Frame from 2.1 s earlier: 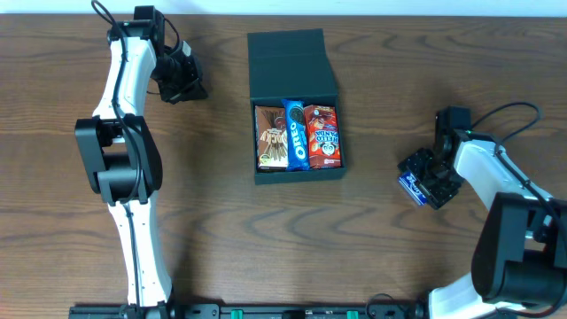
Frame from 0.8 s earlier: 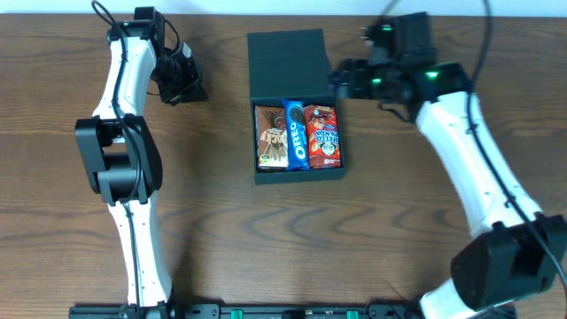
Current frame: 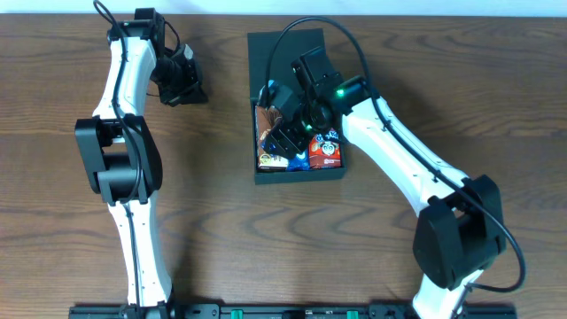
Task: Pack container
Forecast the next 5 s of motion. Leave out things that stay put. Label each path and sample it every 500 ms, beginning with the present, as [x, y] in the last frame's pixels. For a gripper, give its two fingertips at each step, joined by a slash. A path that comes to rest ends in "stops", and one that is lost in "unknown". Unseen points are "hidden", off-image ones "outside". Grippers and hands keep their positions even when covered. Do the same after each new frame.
dark green box with hinged lid: [295, 108] [295, 108] [295, 108] [295, 108] [295, 108] [295, 108] [295, 108] [295, 107] [294, 101] [291, 91] [293, 93]
robot's left gripper: [207, 99]/[207, 99] [207, 104]/[207, 103] [207, 104]/[207, 104] [207, 104]/[207, 104] [230, 73]/[230, 72] [242, 77]/[242, 76] [244, 89]/[245, 89] [252, 82]/[252, 82] [250, 71]/[251, 71] [250, 64]/[251, 63] [245, 40]/[246, 40]
robot's right gripper: [266, 150]/[283, 127] [276, 144]/[278, 112] [277, 150]/[276, 118] [272, 137]/[279, 100] [351, 57]/[351, 57] [348, 89]/[348, 89] [344, 85]/[344, 85] [335, 88]/[335, 88] [322, 73]/[322, 73] [318, 68]/[318, 68] [321, 41]/[321, 41]

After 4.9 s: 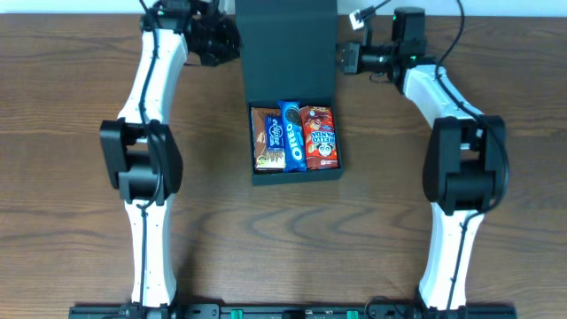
dark green box with hinged lid: [291, 90] [297, 101] [298, 116] [299, 134] [298, 142] [298, 144] [298, 144] [298, 144] [297, 143] stops
robot's left gripper: [248, 48]/[249, 48] [247, 48]/[247, 48] [238, 58]/[238, 58] [237, 64]/[238, 64] [240, 63]/[241, 63] [277, 99]/[278, 99] [300, 131]/[300, 131] [305, 138]/[305, 138] [303, 144]/[303, 145] stops
robot's right gripper: [319, 52]/[319, 52] [325, 42]/[325, 42] [342, 69]/[342, 69] [350, 75]/[350, 75] [372, 84]/[372, 84] [377, 113]/[377, 113] [359, 176]/[359, 176] [340, 200]/[340, 200] [332, 189]/[332, 189] [326, 185]/[326, 185] [318, 184]/[318, 184]

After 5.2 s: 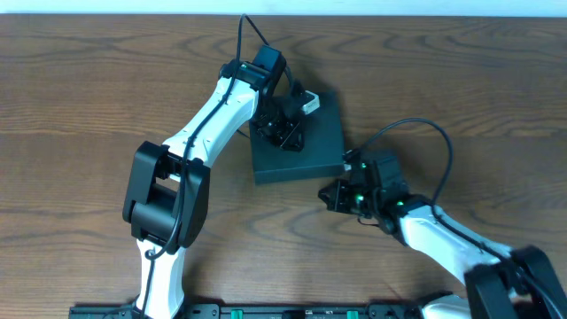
robot's left gripper: [302, 147]/[303, 147] [294, 90]/[295, 91] [230, 87]/[231, 88] [196, 198]/[197, 199] [171, 223]/[215, 256] [171, 224]/[215, 257] [150, 210]/[201, 233] [168, 192]/[211, 207] [161, 191]/[205, 203] stops
robot's right gripper: [320, 195]/[320, 195] [373, 111]/[373, 111] [385, 113]/[385, 113] [394, 209]/[396, 208] [371, 246]/[410, 224] [381, 217]/[424, 196] [378, 234]/[419, 217] [378, 235]/[419, 219] [378, 235]/[419, 219] [378, 235]/[419, 219] [384, 230]/[428, 217]

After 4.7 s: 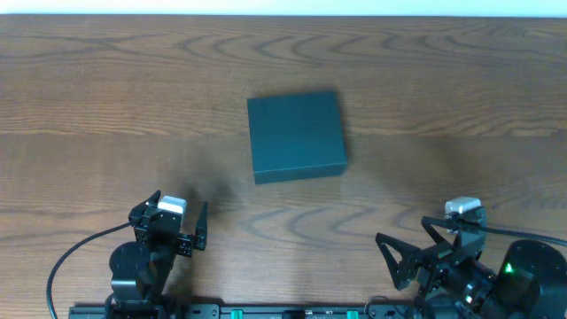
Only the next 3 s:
robot's right gripper: [378, 235]/[419, 219] [392, 227]/[442, 207] [378, 237]/[423, 213] [372, 232]/[413, 218] stops

